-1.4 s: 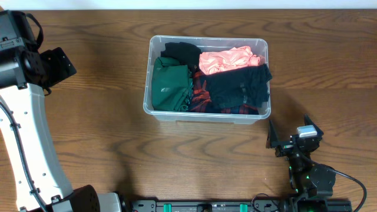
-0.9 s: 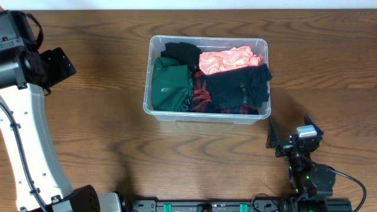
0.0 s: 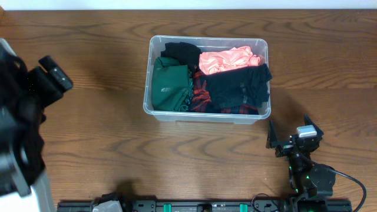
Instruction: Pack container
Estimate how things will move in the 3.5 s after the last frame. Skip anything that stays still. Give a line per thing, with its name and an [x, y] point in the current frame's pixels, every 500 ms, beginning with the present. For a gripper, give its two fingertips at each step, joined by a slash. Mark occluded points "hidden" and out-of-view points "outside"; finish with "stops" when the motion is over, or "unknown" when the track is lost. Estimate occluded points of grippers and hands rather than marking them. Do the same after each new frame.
robot's left gripper: [14, 79]/[55, 58] [74, 63]/[113, 60] [97, 96]/[130, 96] [102, 109]/[133, 109] [106, 114]/[136, 115] [109, 118]/[138, 118] stops

